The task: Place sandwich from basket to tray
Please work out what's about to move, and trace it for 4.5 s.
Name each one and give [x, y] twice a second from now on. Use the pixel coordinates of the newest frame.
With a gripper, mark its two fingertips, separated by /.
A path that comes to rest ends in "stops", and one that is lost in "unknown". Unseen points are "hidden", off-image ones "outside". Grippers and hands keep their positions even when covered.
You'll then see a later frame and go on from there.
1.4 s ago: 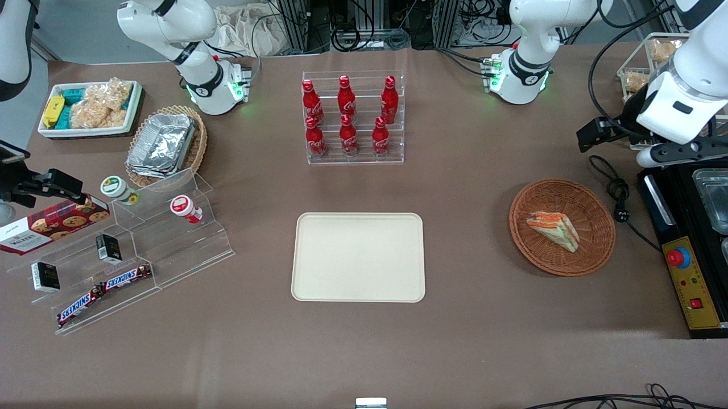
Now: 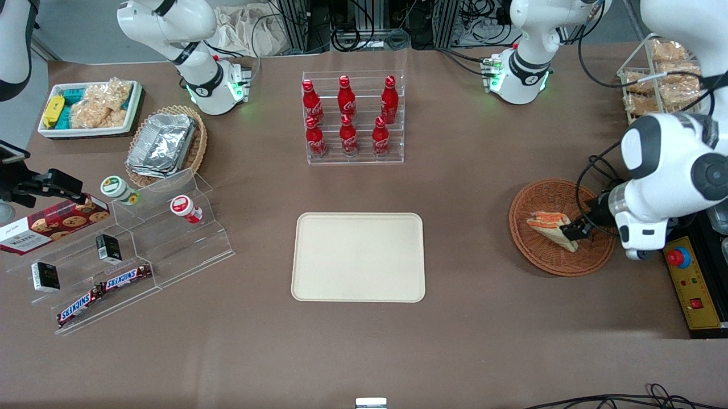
wrapped triangular sandwich: [555, 229] [555, 229] [554, 229] [553, 231] [518, 225] [459, 227] [430, 242] [409, 252] stops
gripper: [569, 236]/[590, 211] [562, 245]/[578, 220] [556, 243]/[570, 220] [557, 241]/[563, 232] [548, 226]/[555, 221] [454, 225]/[460, 224] [409, 241]/[415, 241] [404, 247]/[412, 248] [408, 257]/[439, 252] [467, 233]/[504, 224]

